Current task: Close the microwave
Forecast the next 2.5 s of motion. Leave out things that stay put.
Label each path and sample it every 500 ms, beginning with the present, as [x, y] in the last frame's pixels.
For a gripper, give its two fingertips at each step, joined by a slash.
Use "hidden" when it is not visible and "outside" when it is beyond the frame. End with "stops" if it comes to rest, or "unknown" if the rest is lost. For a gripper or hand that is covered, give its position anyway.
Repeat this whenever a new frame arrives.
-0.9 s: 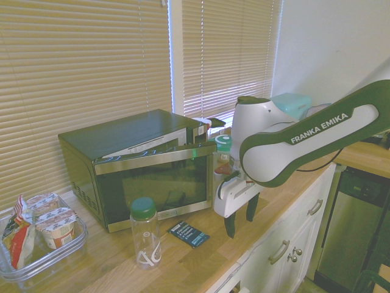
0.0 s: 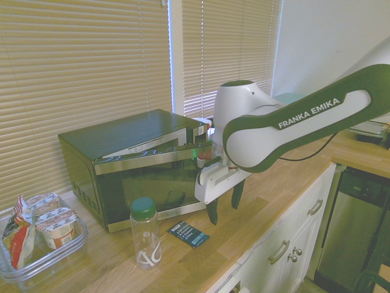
black microwave door: [157, 186] [157, 185] [157, 184] [152, 179] [147, 176] [145, 175]
gripper: [234, 207]/[215, 221] [214, 186]/[195, 198] [196, 171]/[175, 181] [183, 157]/[162, 165] [181, 156]/[161, 164] [178, 151]/[158, 159]

